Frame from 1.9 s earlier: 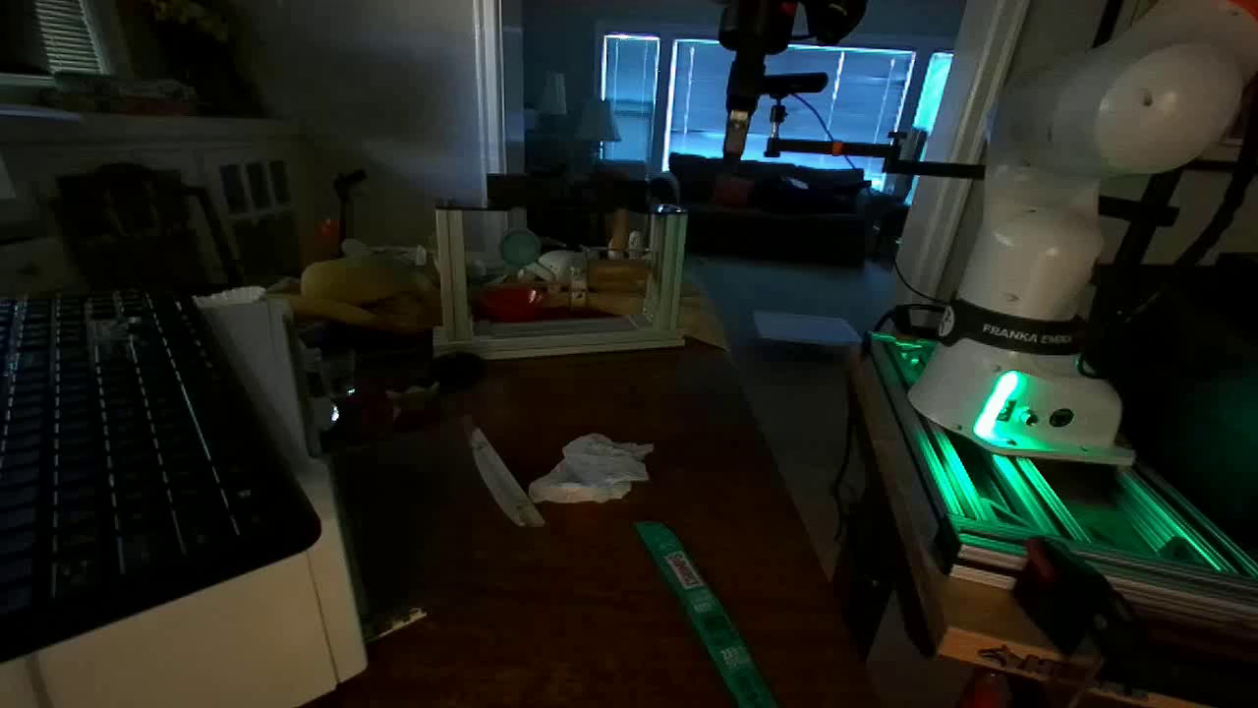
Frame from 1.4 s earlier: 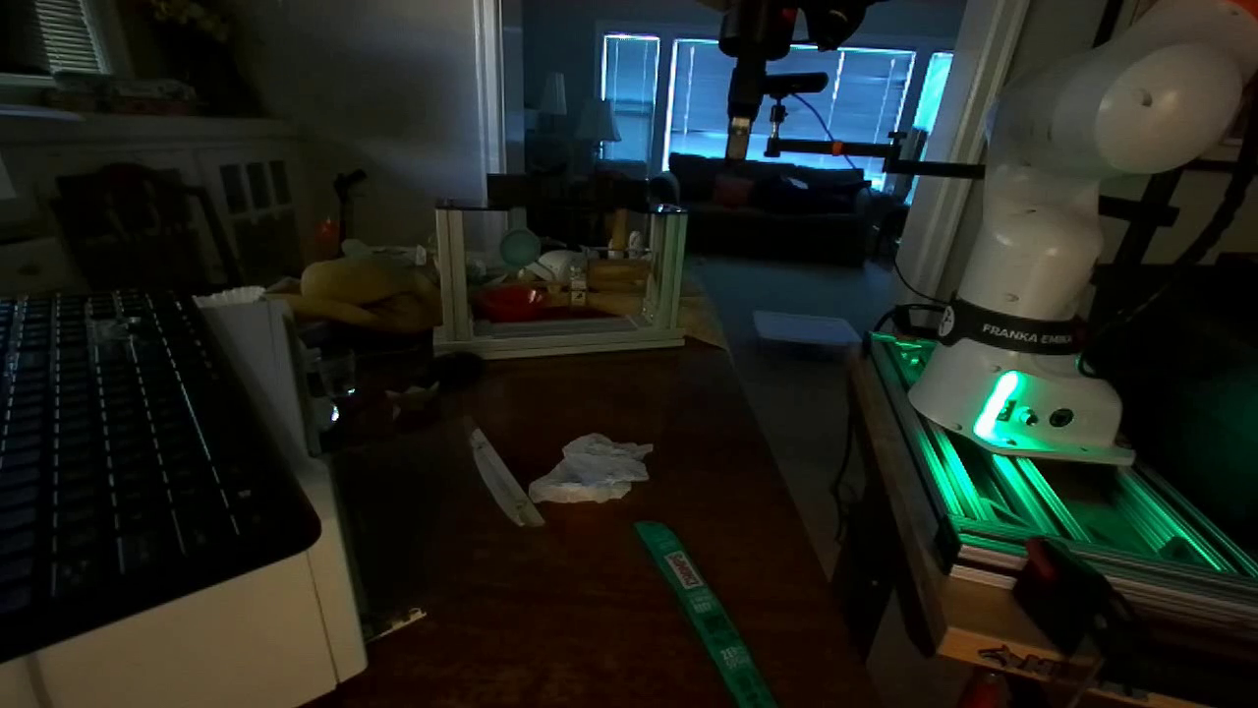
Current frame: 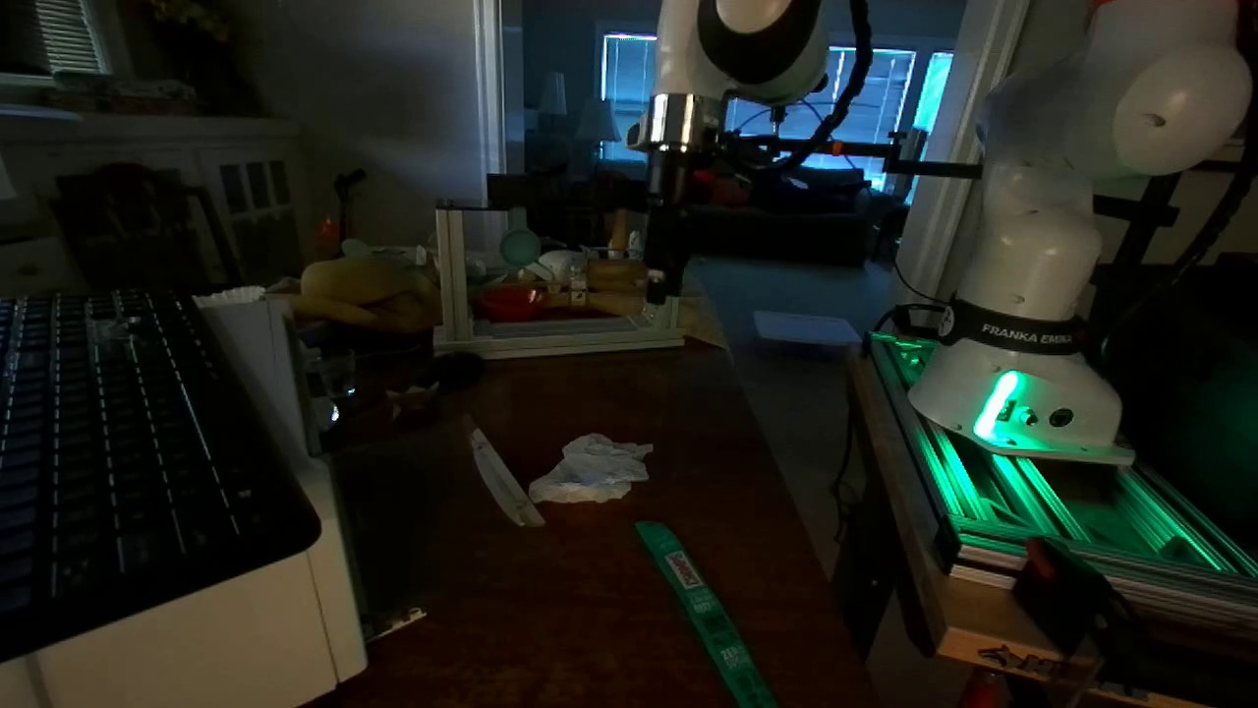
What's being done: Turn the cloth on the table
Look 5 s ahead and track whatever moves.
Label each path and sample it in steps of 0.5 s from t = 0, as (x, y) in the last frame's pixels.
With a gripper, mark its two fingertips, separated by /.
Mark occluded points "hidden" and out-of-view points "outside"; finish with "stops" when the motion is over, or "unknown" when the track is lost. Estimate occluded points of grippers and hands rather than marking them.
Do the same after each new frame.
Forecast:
crumpled white cloth: (590, 470) (590, 470) (590, 470) (590, 470) (590, 470) (590, 470) (590, 470) (590, 470) (591, 462) (592, 439) (593, 401)
gripper: (670, 297)/(657, 305) (666, 350)/(649, 368) (664, 376)/(645, 400) (658, 380)/(638, 404) (663, 400)/(643, 427) (658, 411)/(639, 441) (648, 423)/(629, 455) (643, 438)/(626, 467) (638, 446)/(627, 464) (625, 448)/(625, 449) (620, 401)/(619, 402)

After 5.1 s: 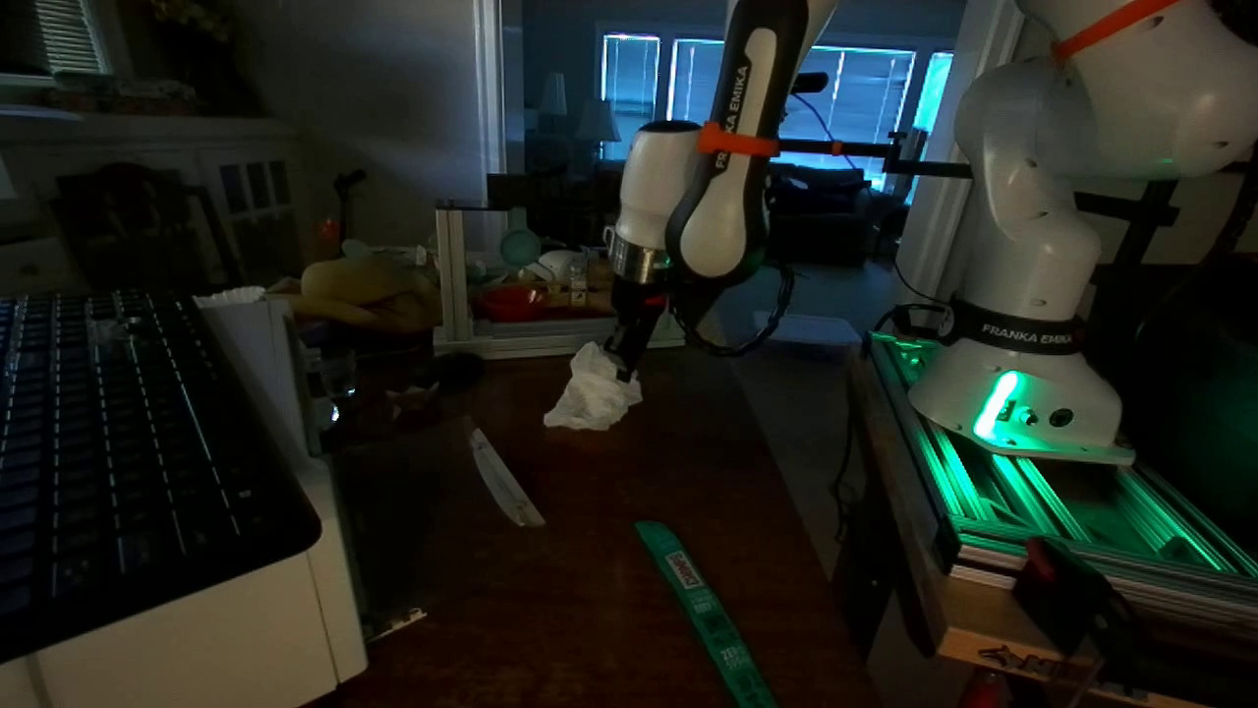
crumpled white cloth: (594, 391) (605, 338) (603, 340) (610, 387) (619, 354) (627, 341) (624, 347) (608, 371) (587, 400) (586, 419) (586, 425)
gripper: (624, 381)/(624, 381) (626, 325)/(626, 325) (625, 328)/(625, 329) (636, 373)/(636, 374) (643, 339)/(642, 340) (647, 326)/(646, 327) (646, 334)/(646, 334) (630, 381)/(630, 382) (607, 417)/(607, 418) (607, 424)/(602, 448) (611, 381)/(596, 426)

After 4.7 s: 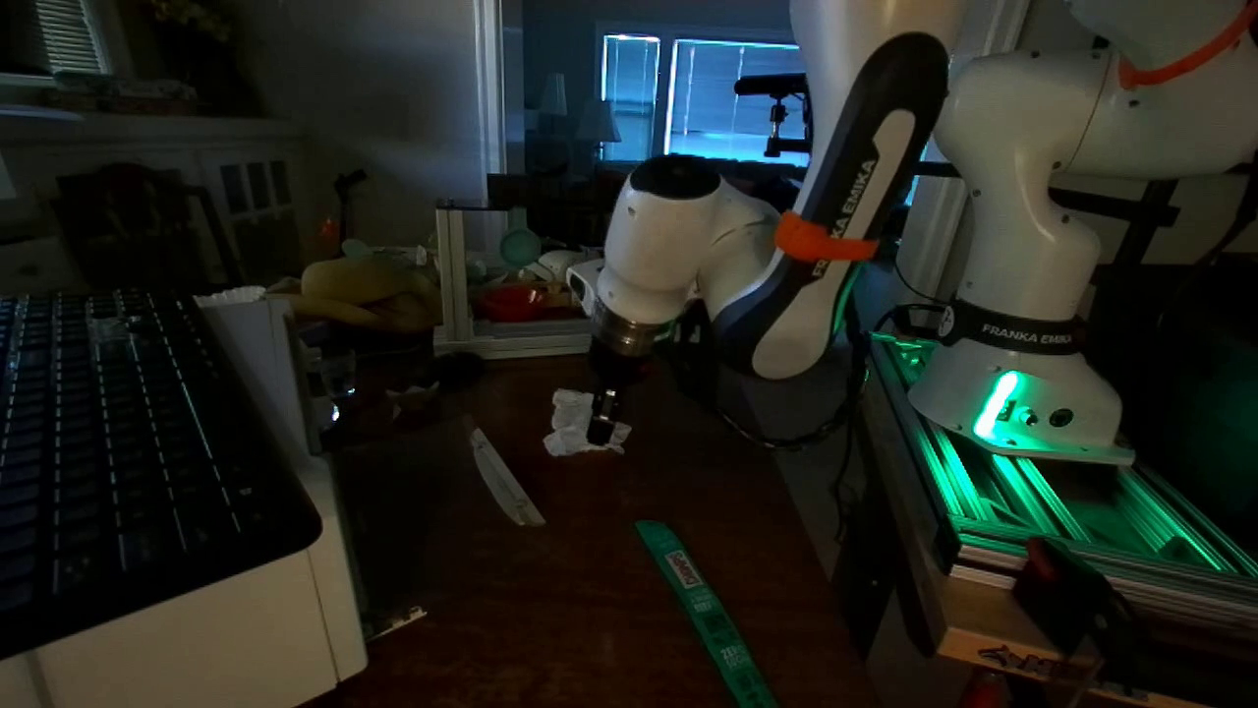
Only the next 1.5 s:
gripper: (606, 412)/(598, 445) (620, 368)/(603, 409) (647, 336)/(627, 361) (650, 312)/(628, 330)

